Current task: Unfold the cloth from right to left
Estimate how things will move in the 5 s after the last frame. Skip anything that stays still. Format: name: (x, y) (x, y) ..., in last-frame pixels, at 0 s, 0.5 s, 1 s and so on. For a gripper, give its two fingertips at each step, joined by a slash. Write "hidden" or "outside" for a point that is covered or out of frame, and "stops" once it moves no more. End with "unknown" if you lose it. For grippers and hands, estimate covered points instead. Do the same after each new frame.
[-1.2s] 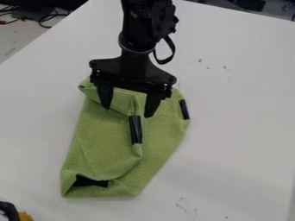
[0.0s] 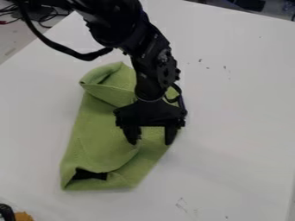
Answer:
green cloth: (122, 125) (119, 124) (119, 124) (119, 123) (120, 122) (121, 121) (118, 120) (105, 121) (87, 128) (79, 132) (78, 132)
black robot gripper: (134, 144)/(168, 145) (130, 124)/(167, 123) (121, 123)/(157, 122) (115, 124)/(147, 124) (121, 117)/(141, 117) (128, 110)/(136, 110) (80, 102)/(87, 101) (29, 115)/(36, 114) (7, 132)/(9, 131) (0, 134)/(2, 134) (0, 116)/(10, 118)

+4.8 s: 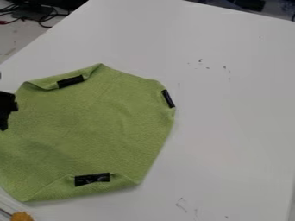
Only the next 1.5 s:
black robot gripper: (0, 130)/(3, 131) (3, 102)/(22, 105) (19, 97)/(45, 102) (35, 92)/(68, 100)

